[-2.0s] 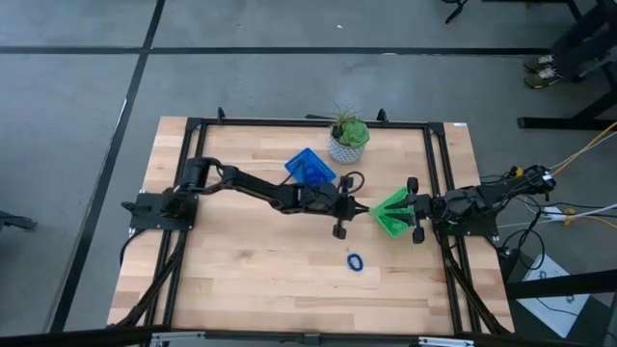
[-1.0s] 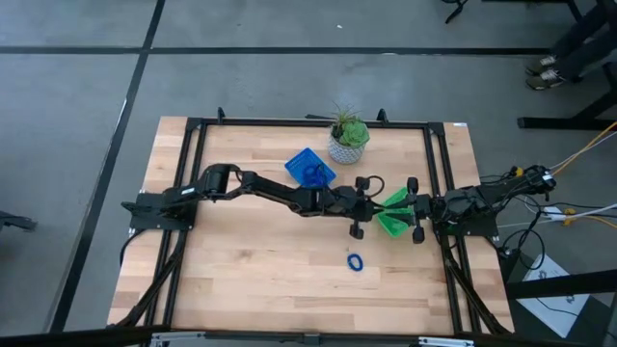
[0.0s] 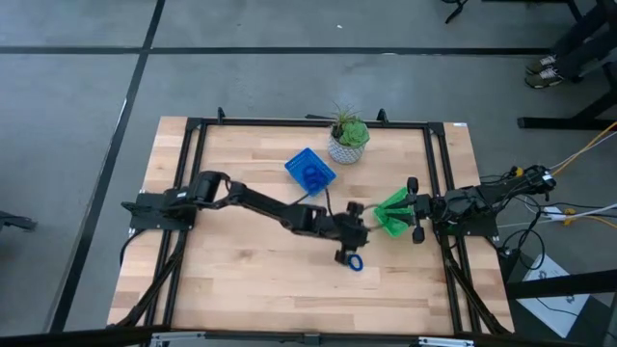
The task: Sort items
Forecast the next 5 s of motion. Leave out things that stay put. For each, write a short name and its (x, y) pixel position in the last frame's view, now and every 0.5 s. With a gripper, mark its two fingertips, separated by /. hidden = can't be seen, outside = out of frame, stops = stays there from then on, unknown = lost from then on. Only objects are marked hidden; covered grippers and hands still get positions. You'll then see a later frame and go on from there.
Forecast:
blue hair tie: (355, 262) (355, 262) (355, 262) (355, 262) (356, 261) (356, 262) (353, 254) (355, 244) (353, 237) (348, 224) (342, 200)
robot's left gripper: (372, 231)/(370, 240) (362, 247)/(360, 255) (354, 254)/(352, 263) (359, 255)/(358, 263) (355, 253)/(355, 261) (354, 258)/(354, 259) (356, 251)/(356, 252) (356, 237)/(356, 239) (353, 234)/(353, 235) (349, 221)/(349, 222) (342, 197)/(342, 198)

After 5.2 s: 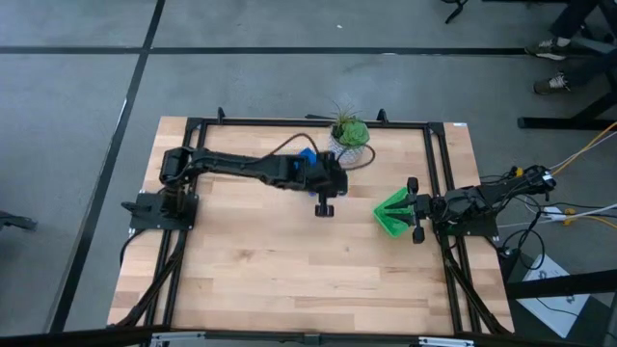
blue hair tie: (339, 190) (335, 177) (315, 173) stops
robot's left gripper: (342, 187)/(342, 188) (337, 172)/(337, 173) (321, 164)/(321, 165) (311, 164)/(312, 167) (313, 165)/(315, 173) (310, 163)/(311, 172) (273, 176)/(273, 185) (258, 183)/(258, 192) (251, 181)/(251, 190) (242, 172)/(244, 181) (244, 177)/(245, 186)

